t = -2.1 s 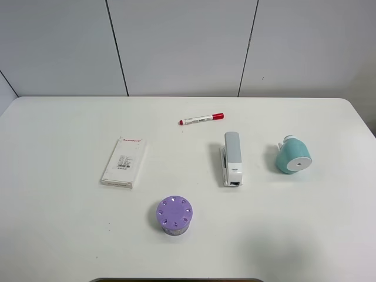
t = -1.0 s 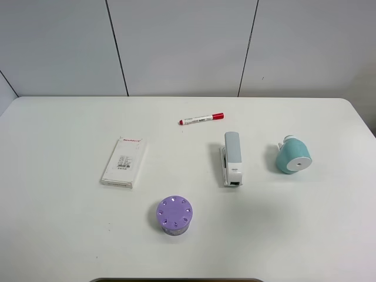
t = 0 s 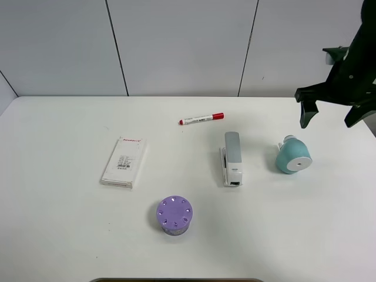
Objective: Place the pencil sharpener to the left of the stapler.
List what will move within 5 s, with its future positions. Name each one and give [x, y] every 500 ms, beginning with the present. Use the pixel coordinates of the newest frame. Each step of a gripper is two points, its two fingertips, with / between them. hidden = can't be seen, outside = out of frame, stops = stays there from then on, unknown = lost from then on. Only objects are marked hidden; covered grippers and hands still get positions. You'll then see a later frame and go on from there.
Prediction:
teal pencil sharpener: [293, 155] [293, 155] [293, 155] [293, 155] [293, 155] [293, 155] [293, 155] [293, 155] [294, 154] [295, 139] [290, 107]
black robot gripper: [303, 128]/[348, 127] [290, 146]/[330, 144] [283, 154]/[320, 152] [279, 151]/[314, 148] [278, 157]/[313, 153] [278, 164]/[311, 159] [277, 169]/[309, 163] [278, 169]/[309, 163] [278, 167]/[309, 161] [277, 152]/[310, 146] [271, 120]/[306, 113]

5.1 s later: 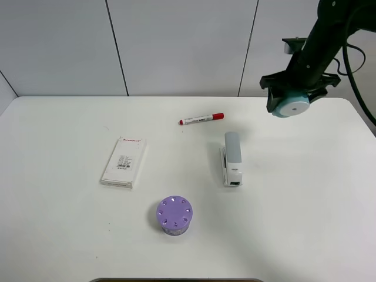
teal pencil sharpener: [289, 99] [242, 96] [201, 125] [196, 145] [194, 155] [192, 160] [190, 159] stops
black robot gripper: [270, 112]/[305, 105] [223, 110]/[258, 98] [186, 141]/[215, 126] [183, 161]/[209, 146] [181, 172]/[207, 156] [180, 176]/[205, 161] [178, 176]/[204, 161] [177, 177]/[205, 163] [175, 170]/[205, 157] [176, 156]/[207, 143] [196, 110]/[233, 95]

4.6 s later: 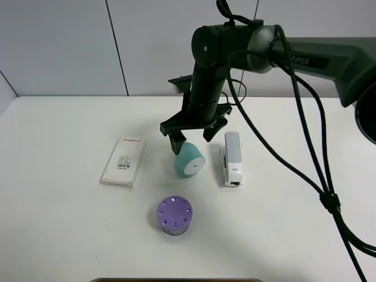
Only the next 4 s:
black robot gripper: [177, 155]/[208, 142] [199, 103]/[237, 89] [231, 64]/[279, 46] [287, 80]/[341, 62] outside outside outside outside outside

